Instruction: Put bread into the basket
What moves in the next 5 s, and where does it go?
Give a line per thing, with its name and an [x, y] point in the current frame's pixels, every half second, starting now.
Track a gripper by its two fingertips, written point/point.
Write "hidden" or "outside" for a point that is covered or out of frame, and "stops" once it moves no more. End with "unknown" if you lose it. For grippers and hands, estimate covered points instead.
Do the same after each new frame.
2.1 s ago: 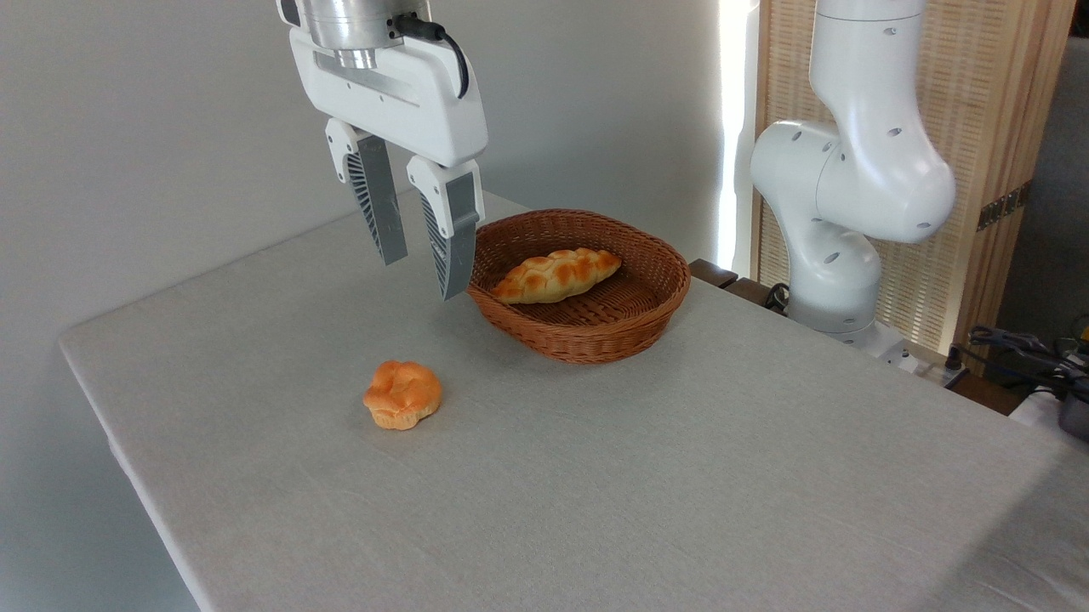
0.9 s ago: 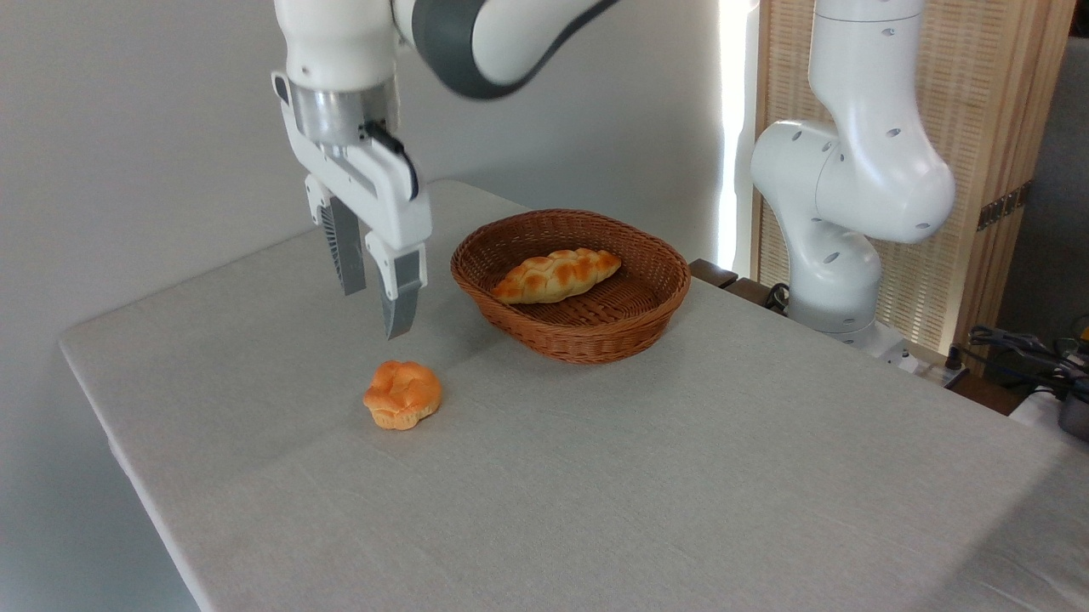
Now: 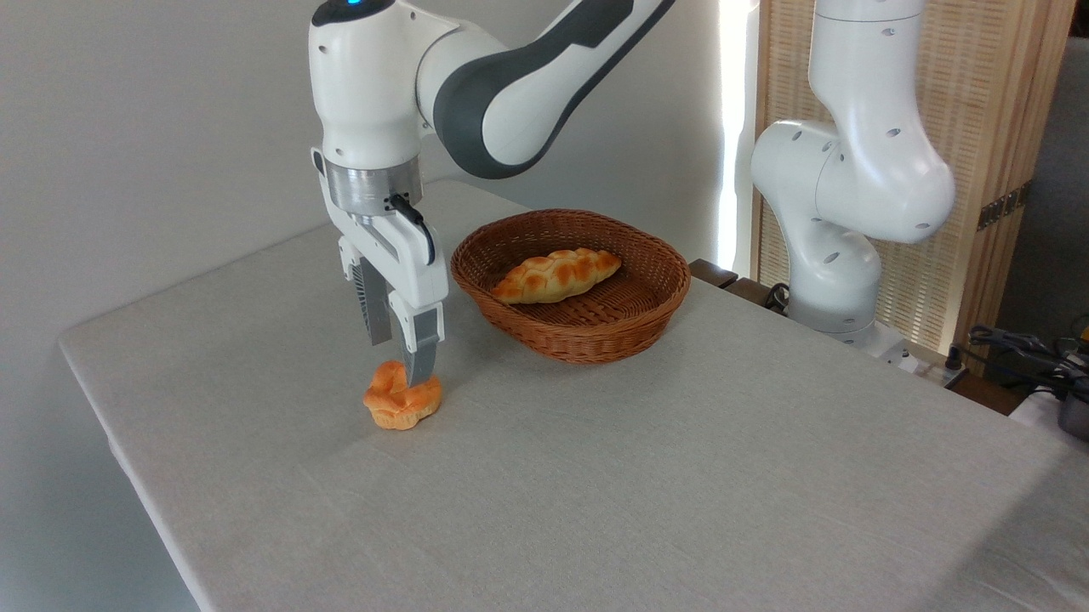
round orange bread bun: [403, 394] [403, 394] [395, 398] [390, 398] [390, 398] [390, 399] [423, 368] [508, 289] [563, 254] [573, 286] [575, 289]
white gripper with gray fingers: [379, 342]/[417, 384] [403, 362]/[436, 405] [393, 369]/[424, 411] [386, 376]/[417, 418] [386, 376]/[417, 418] [389, 380]/[413, 410] [424, 351]/[444, 372] [507, 271]/[528, 290] [560, 236]/[582, 254] [570, 270]/[592, 287] [570, 274]/[592, 291]

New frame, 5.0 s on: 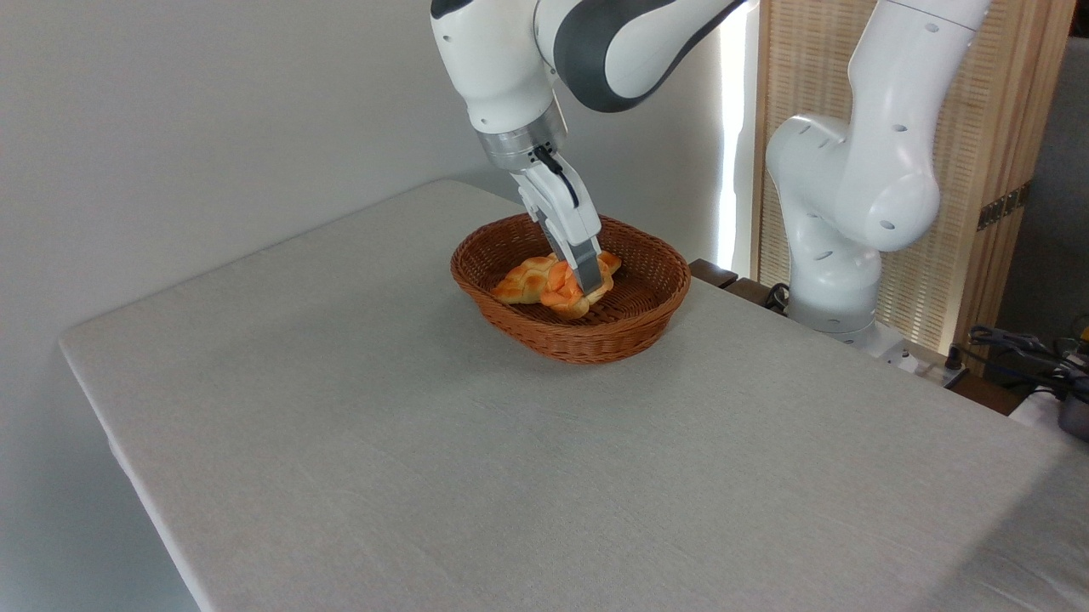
white gripper with gray fingers: [570, 274]/[592, 291] [565, 265]/[599, 299] [526, 235]/[560, 272] [429, 195]/[471, 238] [394, 236]/[441, 281] [384, 245]/[430, 290] [383, 248]/[429, 290] [368, 256]/[416, 296] [360, 264]/[410, 304] [346, 286]/[397, 327] [332, 306]/[382, 348]

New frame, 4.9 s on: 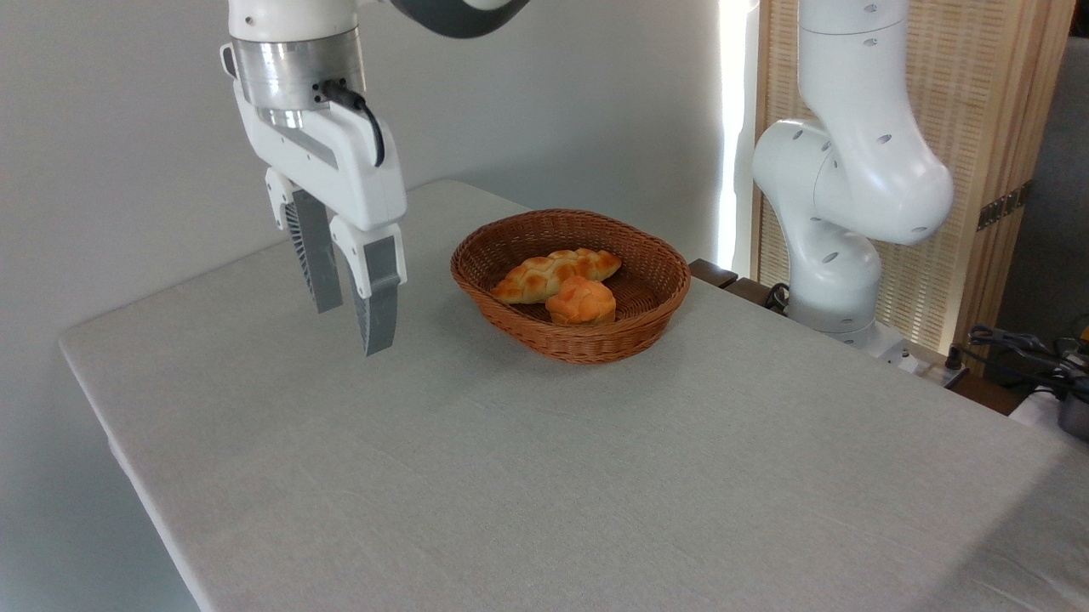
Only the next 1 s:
white gripper with gray fingers: [328, 309]/[378, 352] [345, 292]/[396, 331] [361, 274]/[415, 311]

